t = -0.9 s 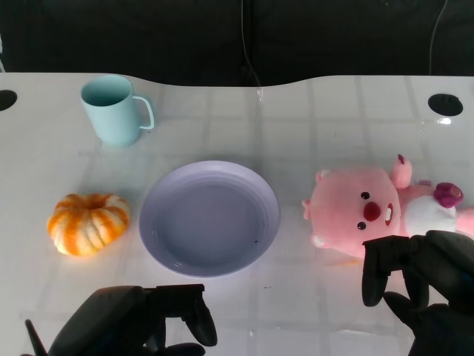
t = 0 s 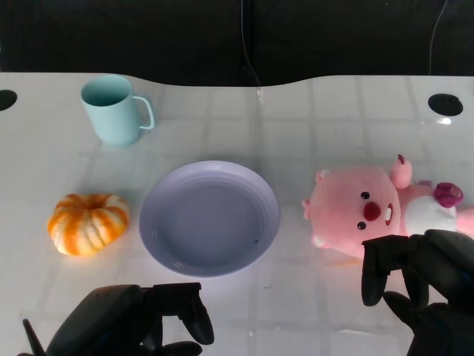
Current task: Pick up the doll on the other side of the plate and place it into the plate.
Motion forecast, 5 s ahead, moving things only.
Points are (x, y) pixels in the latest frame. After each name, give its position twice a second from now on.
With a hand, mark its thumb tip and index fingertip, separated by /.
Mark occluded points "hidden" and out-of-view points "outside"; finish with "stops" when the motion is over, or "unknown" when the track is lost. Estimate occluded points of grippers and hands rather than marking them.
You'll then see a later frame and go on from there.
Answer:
pink plush doll: (388, 213) (388, 213) (388, 213) (388, 213) (388, 213) (387, 207) (384, 201) (379, 202) (373, 201) (359, 185) (308, 186)
left robot hand: (199, 349)/(208, 341) (196, 349)/(205, 342) (197, 350)/(207, 343) (199, 350)/(209, 344) (201, 351)/(212, 344) (203, 354)/(214, 348) (204, 355)/(216, 354) (206, 355)/(217, 354) (205, 355)/(217, 355) (204, 355)/(216, 355) (208, 355)/(220, 355)
right robot hand: (385, 294)/(369, 303) (384, 289)/(361, 292) (375, 263)/(353, 197) (390, 257)/(371, 184) (406, 251)/(389, 171) (398, 239)/(386, 176) (390, 225)/(382, 175) (386, 223)/(376, 173) (381, 220)/(371, 170) (368, 200)/(358, 150) (318, 199)/(306, 149)

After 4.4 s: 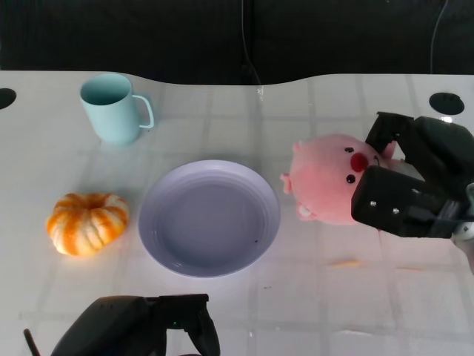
pink plush doll: (370, 185) (318, 186) (267, 187) (216, 188) (219, 197) stops
left robot hand: (203, 355)/(215, 355) (207, 355)/(219, 355) (211, 355)/(223, 355) (215, 355)/(227, 355) (217, 355)/(228, 351) (219, 355)/(230, 351) (221, 355)/(232, 352) (219, 355)/(230, 352) (214, 355)/(225, 354) (208, 355)/(220, 355) (203, 355)/(215, 355)
right robot hand: (378, 200)/(369, 151) (328, 200)/(316, 149) (278, 199)/(264, 148) (229, 198)/(211, 147) (229, 211)/(201, 147) (266, 224)/(235, 167) (312, 238)/(281, 191) (368, 275)/(343, 268) (399, 294)/(379, 306) (396, 301)/(380, 312) (390, 303)/(375, 313)

